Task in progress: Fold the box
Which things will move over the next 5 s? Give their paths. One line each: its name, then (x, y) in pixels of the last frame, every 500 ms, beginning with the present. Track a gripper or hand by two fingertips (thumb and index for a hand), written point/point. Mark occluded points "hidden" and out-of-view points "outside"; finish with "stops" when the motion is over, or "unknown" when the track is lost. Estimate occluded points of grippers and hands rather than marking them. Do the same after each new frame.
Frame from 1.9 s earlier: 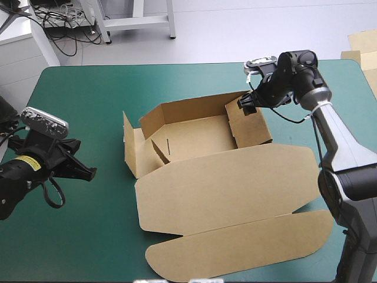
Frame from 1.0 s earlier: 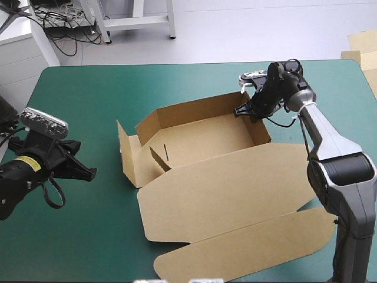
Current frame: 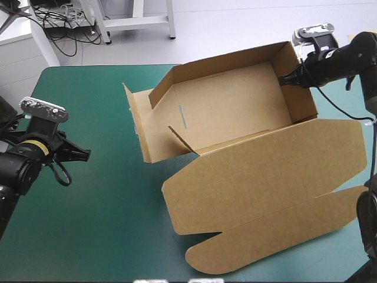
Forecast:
brown cardboard box: (252, 156) (251, 158) (241, 160) (235, 159) (220, 142) (221, 143) (220, 140) (218, 133) (215, 126) (214, 124) (215, 144)
left gripper: (90, 152)/(88, 160) (80, 138)/(81, 143) (102, 128)/(104, 131) (141, 123)/(142, 126) (136, 112)/(137, 116) (137, 105)/(138, 108) (148, 100)/(149, 106) (157, 91)/(162, 98) (160, 84)/(171, 87) (159, 85)/(170, 86) (159, 98)/(168, 98)
right gripper: (283, 83)/(289, 82) (284, 84)/(289, 83) (279, 84)/(285, 83) (277, 83)/(283, 81) (251, 76)/(257, 75) (243, 78)/(249, 77) (244, 77)/(250, 75) (246, 73)/(251, 72) (248, 70)/(253, 69) (248, 68)/(254, 68) (252, 83)/(258, 82)

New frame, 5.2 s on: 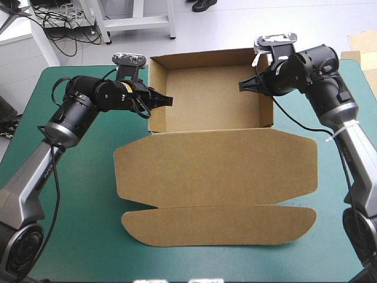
brown cardboard box: (215, 153) (215, 166) (215, 180) (214, 191) (214, 191) (214, 191) (214, 191) (214, 191) (221, 197) (244, 161) (304, 138)
left gripper: (159, 103)/(167, 104) (155, 119)/(166, 120) (151, 135)/(166, 136) (147, 144)/(165, 146) (138, 128)/(154, 130) (124, 138)/(130, 143) (112, 186)/(111, 194) (110, 230)/(106, 238) (108, 230)/(104, 239) stops
right gripper: (253, 89)/(259, 88) (244, 103)/(258, 101) (236, 118)/(256, 113) (228, 128)/(255, 123) (230, 119)/(256, 113) (234, 108)/(257, 103) (232, 117)/(255, 111) (229, 131)/(254, 125) (237, 130)/(242, 128) (266, 95)/(271, 94) (354, 88)/(358, 88)
human hand: outside outside outside outside outside (37, 45)/(32, 52) (31, 15)/(31, 27) outside outside outside outside

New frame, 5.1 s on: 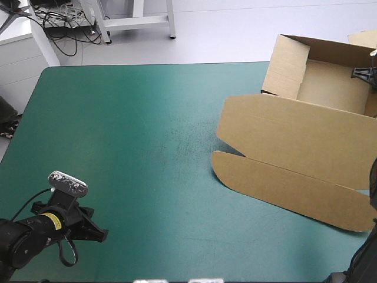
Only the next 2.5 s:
brown cardboard box: (316, 133) (329, 145) (331, 150) stops
left gripper: (108, 231)/(104, 241) (108, 231)/(104, 241) (109, 228)/(104, 238) (109, 229)/(104, 239) (108, 236)/(103, 246) (107, 243)/(102, 253)
right gripper: (372, 86)/(376, 87) outside outside outside outside (291, 242)/(294, 253)

